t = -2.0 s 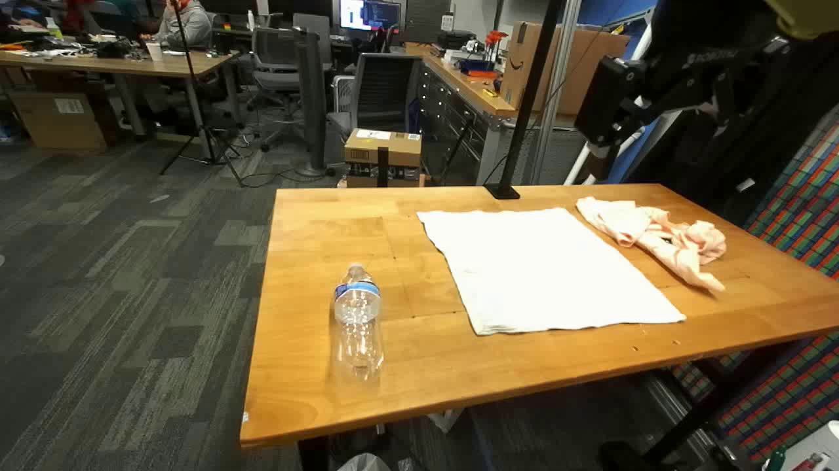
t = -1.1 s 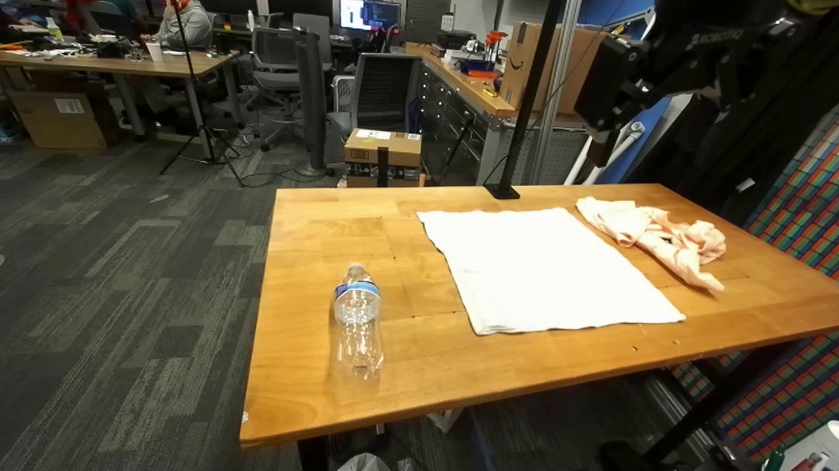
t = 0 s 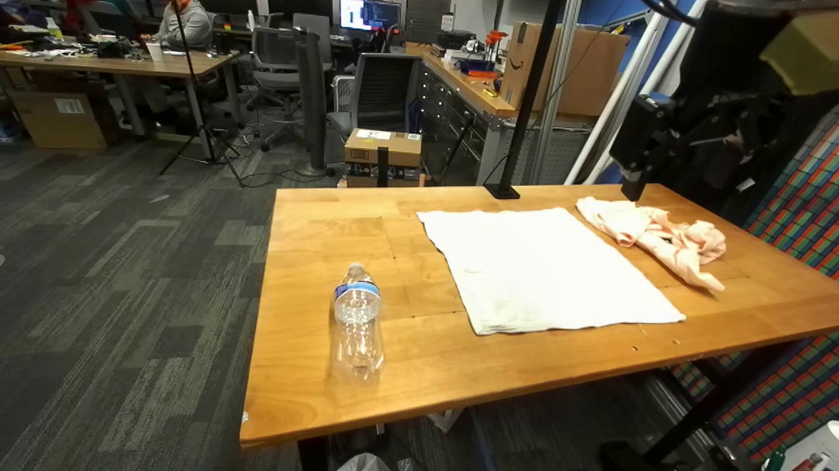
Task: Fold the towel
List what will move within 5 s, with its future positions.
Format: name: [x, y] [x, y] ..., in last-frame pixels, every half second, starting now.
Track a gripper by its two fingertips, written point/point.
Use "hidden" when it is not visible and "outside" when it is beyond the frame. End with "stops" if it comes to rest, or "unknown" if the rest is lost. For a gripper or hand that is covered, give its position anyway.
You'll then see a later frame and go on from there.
white towel: [541, 271] [541, 271] [541, 271] [541, 271] [541, 271] [541, 271] [541, 271] [539, 271] [530, 269] [523, 262] [515, 254]
gripper: [710, 180]/[632, 194] [731, 225]/[655, 232] [761, 240]/[684, 242] [753, 242]/[680, 239] [722, 232]/[656, 230] [707, 252]/[648, 247] [681, 292]/[627, 284] [653, 312]/[603, 301] [620, 310]/[601, 304] [622, 271]/[616, 271] [593, 195]/[588, 196]

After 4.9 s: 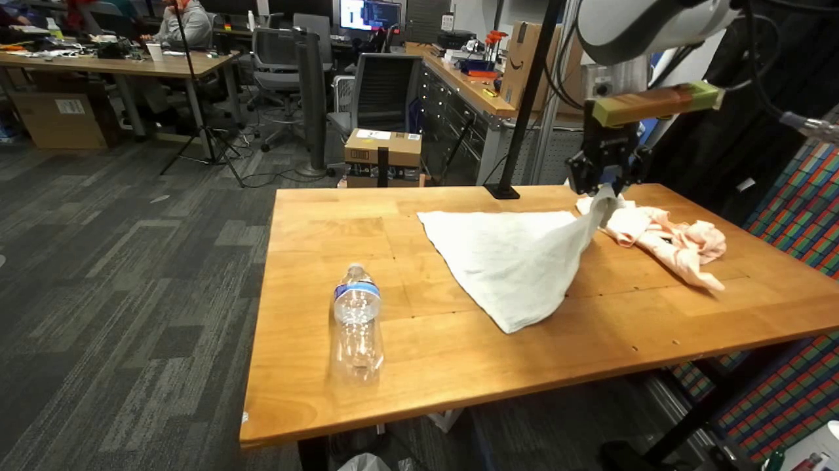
white towel: [518, 256] [507, 249] [496, 241] [486, 234] [482, 238] [478, 241] stops
gripper: [610, 208]/[604, 208] [544, 187]/[540, 188] [500, 172]/[495, 173] [476, 166]/[472, 166] [461, 151]/[443, 152] [486, 121]/[445, 118] [528, 111]/[487, 105] [567, 152]/[525, 150] [599, 207]/[557, 203] [610, 196]/[568, 191] [584, 166]/[544, 161]

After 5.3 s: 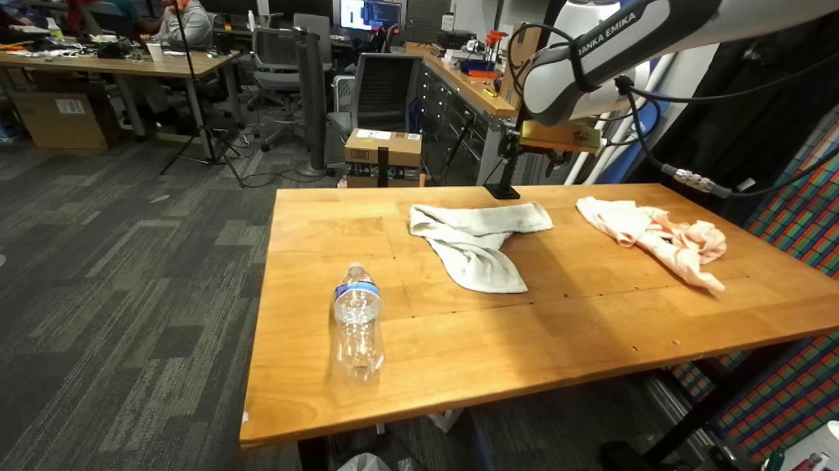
white towel: [477, 242] [477, 242] [477, 242] [476, 243] [476, 243] [479, 244] [484, 247] [480, 255] [475, 266] stops
gripper: [547, 175]/[509, 171] [539, 195]/[503, 192] [542, 207]/[506, 205] [533, 219]/[498, 220] [522, 221]/[504, 221] [527, 211]/[525, 211] [542, 187]/[539, 188] [506, 185]/[503, 187] [487, 244]/[483, 245] [483, 286]/[479, 287] [495, 280]/[463, 285]

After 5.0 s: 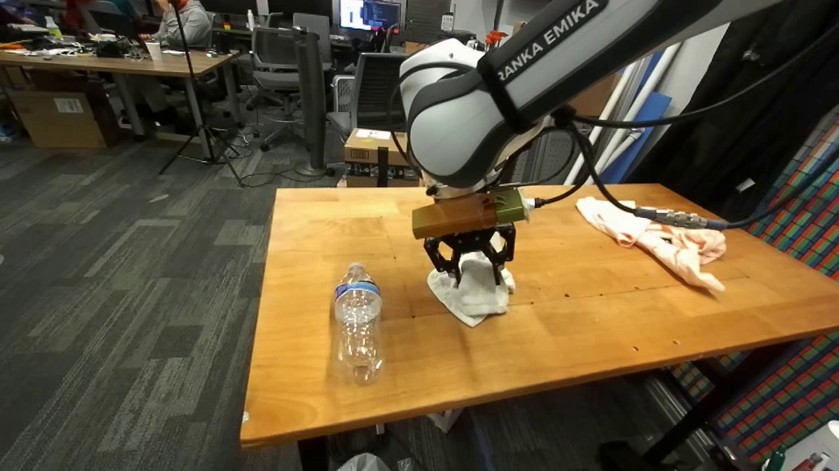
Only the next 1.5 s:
gripper: [495, 280]/[463, 285] [541, 204]/[483, 208] [595, 154]/[526, 153] [607, 157]/[535, 154]

